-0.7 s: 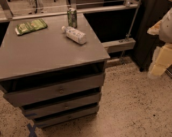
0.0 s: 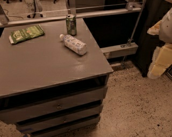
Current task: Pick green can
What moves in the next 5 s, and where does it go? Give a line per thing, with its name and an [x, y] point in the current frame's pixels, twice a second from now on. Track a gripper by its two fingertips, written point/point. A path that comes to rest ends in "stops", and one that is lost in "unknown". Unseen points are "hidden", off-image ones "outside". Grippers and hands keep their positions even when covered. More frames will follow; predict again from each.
green can: [71, 25] [71, 28] [70, 31] [70, 33] stops
robot gripper: [152, 76]/[148, 32] [149, 74]/[147, 31] [146, 73]/[146, 30] [141, 68]/[144, 27] [133, 58]/[140, 20] [125, 48]/[137, 13] [118, 42]/[132, 11] [112, 38]/[127, 10] [102, 37]/[117, 13] [90, 38]/[104, 16] [78, 38]/[92, 19]

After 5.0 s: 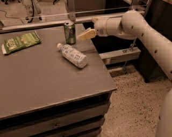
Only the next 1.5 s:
robot gripper: [78, 38]/[92, 19] [73, 36]/[87, 20] [68, 36]/[83, 22] [67, 32]/[75, 25]

